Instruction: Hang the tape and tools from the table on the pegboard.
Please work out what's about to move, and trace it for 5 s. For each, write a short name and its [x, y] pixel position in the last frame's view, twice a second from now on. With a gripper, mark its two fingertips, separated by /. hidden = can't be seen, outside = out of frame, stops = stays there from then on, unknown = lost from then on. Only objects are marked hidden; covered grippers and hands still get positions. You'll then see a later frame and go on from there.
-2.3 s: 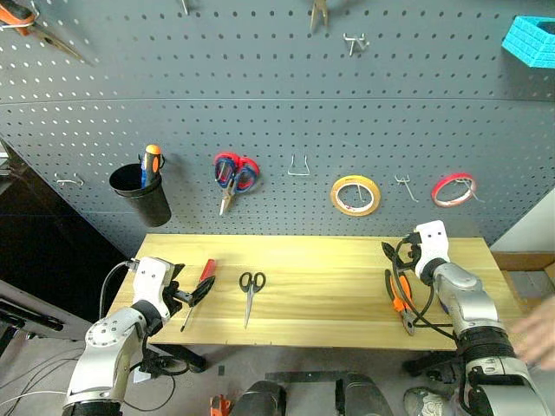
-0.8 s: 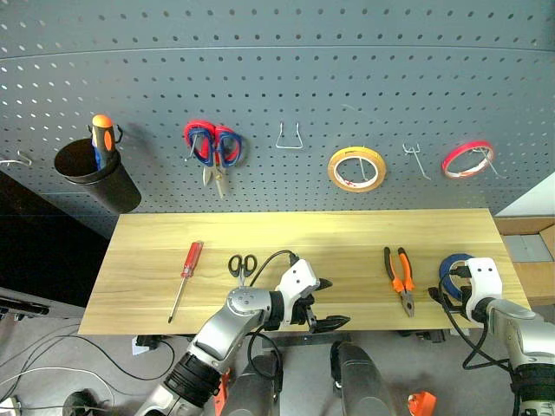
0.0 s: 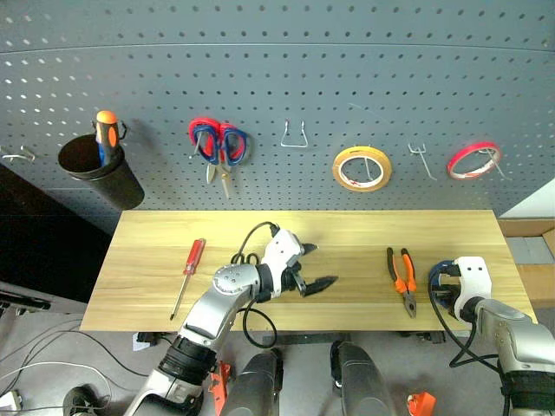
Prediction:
blue tape roll: [449, 283] [438, 225] [425, 184] [403, 171] [386, 166] [369, 162] [377, 166] [383, 166] [386, 166] hidden [400, 168]
orange and black pliers: [402, 282] [394, 276] [389, 273] [384, 271] [382, 270] [380, 269] [381, 270] [379, 263] [332, 184] [267, 89] [262, 88]
small black-handled scissors: [243, 277] hidden hidden hidden hidden [225, 284] [229, 283] [231, 281] [235, 280] stops
red-handled screwdriver: [189, 276] [181, 281] [177, 286] [174, 290] [172, 290] [171, 290] [174, 288] [177, 285] [180, 283] stops
left gripper: [318, 247]/[339, 277] [319, 225]/[342, 254] [319, 218]/[343, 247] [315, 221]/[339, 251] [310, 243]/[332, 275] [305, 264]/[324, 299] [302, 270]/[321, 305] [296, 261]/[318, 295] [268, 230]/[298, 254] [235, 201]/[275, 215] [230, 200]/[271, 213]
right gripper: [431, 289]/[442, 271] [416, 240]/[430, 231] [396, 202]/[413, 197] [379, 194]/[396, 189] [377, 231]/[397, 218] [374, 267]/[397, 248] [371, 270]/[389, 258] [368, 265]/[384, 255] [322, 202]/[344, 181] [256, 117]/[286, 94] [249, 108]/[279, 101]

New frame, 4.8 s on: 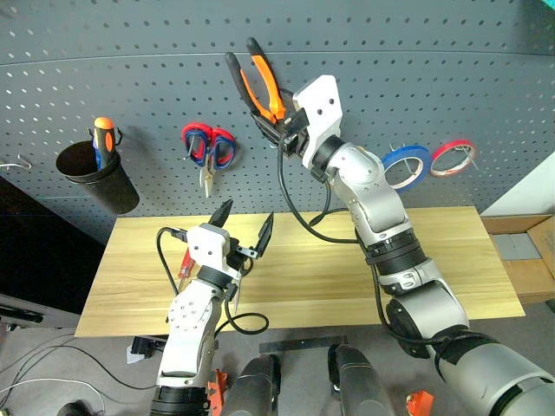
blue tape roll: [403, 168] [396, 168] [396, 170] [397, 169] [394, 169] [390, 170] [387, 170] [382, 172] [394, 172] [404, 174] [401, 175]
orange and black pliers: [264, 93] [260, 88] [264, 108] [278, 120] [275, 121] [272, 122] [269, 123] [265, 127] [274, 122] [283, 123] [281, 124]
small black-handled scissors: [239, 280] [238, 280] [238, 281] [238, 280] [237, 280] [236, 279] [235, 279] [230, 282] [231, 251] [211, 189] [206, 169]
left gripper: [232, 199]/[273, 212] [226, 201]/[268, 213] [220, 204]/[261, 216] [222, 211]/[258, 224] [222, 237]/[254, 247] [223, 263]/[250, 270] [223, 278]/[246, 282] [223, 282]/[231, 283] [227, 258]/[233, 258] [207, 200]/[216, 202] [202, 182]/[211, 184]
right gripper: [251, 114]/[281, 106] [247, 107]/[277, 100] [250, 122]/[281, 110] [264, 124]/[305, 94] [274, 191]/[306, 159] [284, 257]/[307, 224] [291, 296]/[307, 262] [294, 292]/[310, 259] [273, 275]/[286, 235] [247, 268]/[259, 219] [236, 236]/[256, 189]

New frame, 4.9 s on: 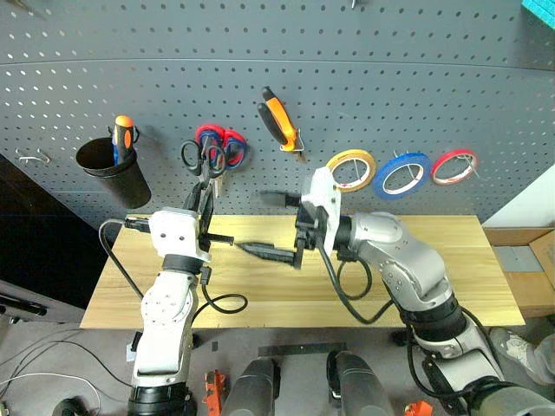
blue tape roll: [401, 175] [398, 176] [395, 175] [390, 174] [392, 175] [392, 175] [388, 175] [391, 176] stops
orange and black pliers: [282, 124] [280, 125] [277, 125] [272, 125] [273, 125] [273, 125] [270, 126] [274, 126] [277, 127] stops
red-handled screwdriver: hidden hidden hidden [184, 279] [183, 279] [183, 280] [180, 282] [184, 212] [111, 146] [38, 80] [89, 138]
left gripper: [201, 182]/[211, 184] [206, 184]/[214, 185] [202, 181]/[226, 182] [181, 239]/[210, 239] [169, 257]/[197, 259] [174, 263]/[195, 266] [179, 270]/[187, 271] [179, 205]/[193, 206] [100, 141]/[118, 139] [21, 77]/[43, 71] [60, 105]/[100, 104]
right gripper: [235, 244]/[255, 196] [238, 204]/[261, 159] [238, 203]/[262, 159] [245, 248]/[261, 201] [249, 260]/[265, 218] [257, 265]/[274, 227] [264, 268]/[281, 231] [234, 238]/[251, 192] [229, 218]/[248, 172] [224, 197]/[245, 152] [245, 220]/[264, 173]

